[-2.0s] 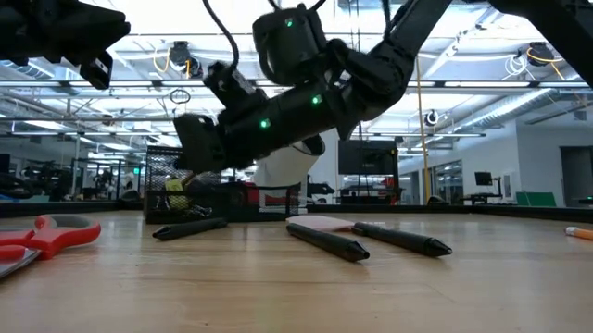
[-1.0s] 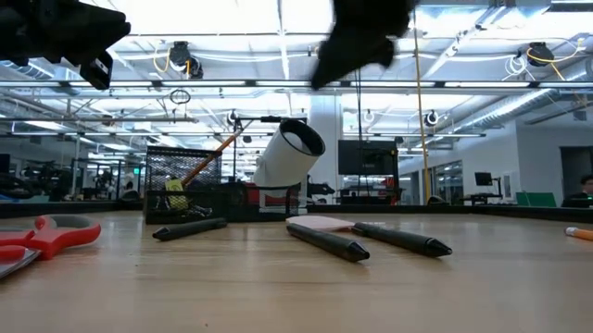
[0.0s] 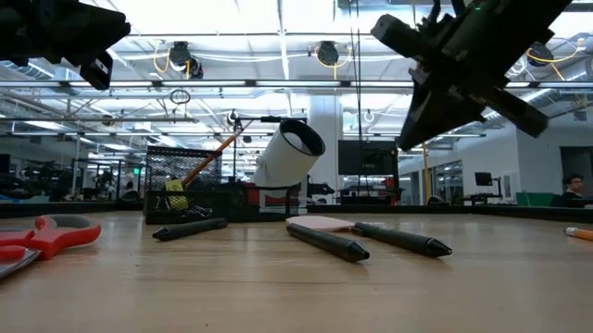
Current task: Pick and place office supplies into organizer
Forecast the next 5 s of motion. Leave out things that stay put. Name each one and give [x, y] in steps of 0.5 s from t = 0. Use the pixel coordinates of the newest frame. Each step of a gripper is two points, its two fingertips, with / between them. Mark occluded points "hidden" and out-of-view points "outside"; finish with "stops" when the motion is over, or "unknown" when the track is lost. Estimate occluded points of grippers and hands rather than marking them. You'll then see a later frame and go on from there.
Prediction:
robot's right gripper: [402, 149]/[402, 149] [505, 181]/[505, 181] [536, 174]/[536, 174] [557, 187]/[558, 187] [562, 188]/[563, 188] [567, 212]/outside [556, 238]/outside [563, 240]/[583, 242] [560, 240]/[573, 241] [547, 237]/[559, 239] [532, 232]/[536, 233]

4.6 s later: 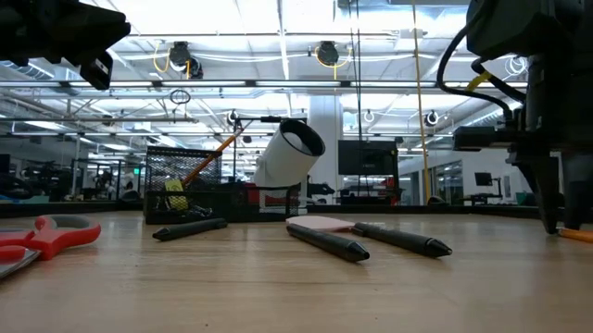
orange pencil: [584, 236] [579, 233] [574, 230] [570, 226] [565, 226] [563, 229] [563, 239] stops
robot's right gripper: [543, 236]/[555, 238] [530, 231]/[532, 231] [519, 213]/[520, 214] [517, 210]/[518, 210] [501, 206]/[502, 206] [500, 206]/[501, 206] [504, 207]/[505, 207] [503, 205]/[504, 205] [479, 213]/[485, 215] [486, 197]/[504, 198] [483, 222]/[518, 222]

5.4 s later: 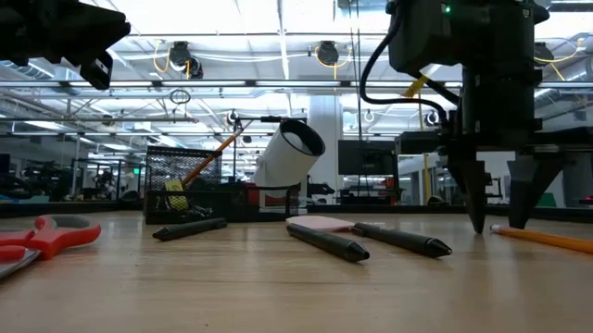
orange pencil: [561, 241] [561, 242] [560, 244] [554, 244] [528, 244] [508, 243] stops
black pen: hidden hidden [581, 257] [558, 261] stops
robot's right gripper: [478, 237]/[508, 238] [478, 238]/[507, 239] [488, 239]/[490, 239] [481, 234]/[483, 234] [448, 216]/[448, 216] [406, 201]/[406, 201] [392, 138]/[392, 139] [446, 192]/[446, 192] [471, 141]/[471, 141] [438, 174]/[443, 175] [423, 212]/[453, 214]

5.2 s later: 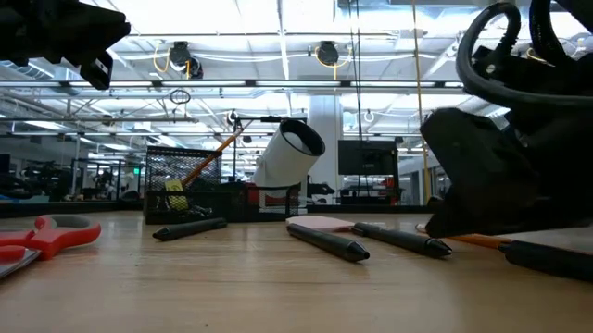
orange pencil: [508, 243] [500, 241] [494, 240] [485, 212] [455, 169] [422, 120] hidden [276, 14] [269, 34] [256, 43] [252, 47]
robot's left gripper: [130, 27]/[124, 20] [130, 27]/[124, 20] [130, 27]/[124, 20] [130, 27]/[124, 20] [130, 27]/[124, 20] [130, 27]/[124, 20] [130, 27]/[124, 20] [130, 27]/[124, 20] [135, 25]/[130, 17] [140, 22]/[136, 14] [146, 16]/[142, 6]
robot's right gripper: [429, 236]/[455, 236] [445, 259]/[456, 258] [437, 246]/[440, 246] [416, 203]/[417, 203] [385, 148]/[387, 149] [362, 100]/[364, 101] outside outside [245, 17]/[246, 19] [239, 24]/[239, 26] [230, 27]/[230, 28]

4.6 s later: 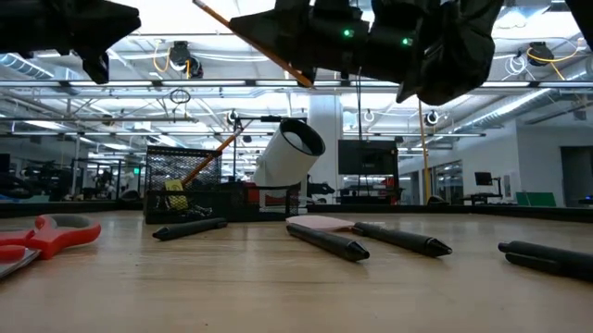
orange pencil: [254, 44] [252, 48] [240, 37] [239, 47] [241, 45] [242, 43] [232, 46] [204, 69] [189, 97] [180, 124] [168, 144]
robot's left gripper: [142, 22]/[138, 15] [150, 14]/outside [175, 34]/[166, 4] [206, 17]/outside [223, 25]/[220, 3] [219, 23]/[218, 14] [213, 15]/[212, 9] [192, 37]/[192, 33] [179, 57]/[181, 54] [177, 83]/[179, 80] [179, 76]/[184, 63]
robot's right gripper: [232, 26]/[233, 27] [230, 30]/[231, 31] [219, 19]/[220, 21] [218, 32]/[219, 34] [218, 24]/[219, 25] [219, 24]/[220, 25] [214, 36]/[221, 45] [285, 24]/[291, 34] [315, 21]/[317, 34] [315, 21]/[317, 35] [315, 41]/[317, 55]

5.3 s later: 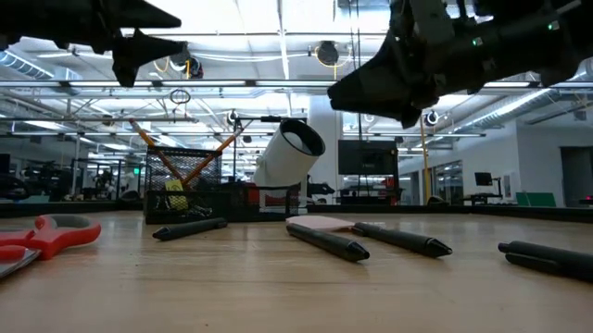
robot's left gripper: [183, 44]/[178, 22] [181, 42]/[175, 20] [173, 30]/[167, 10] [167, 38]/[160, 19] [168, 39]/[161, 20] [168, 50]/[161, 32] [167, 50]/[160, 32] [167, 51]/[160, 33] [167, 53]/[160, 35] [167, 57]/[160, 39] [166, 68]/[159, 51]
robot's right gripper: [326, 94]/[330, 104] outside/[326, 12] [353, 56]/[359, 68] [410, 19]/[416, 45] outside [562, 246]/[571, 252] outside [577, 203]/[577, 199] outside outside outside

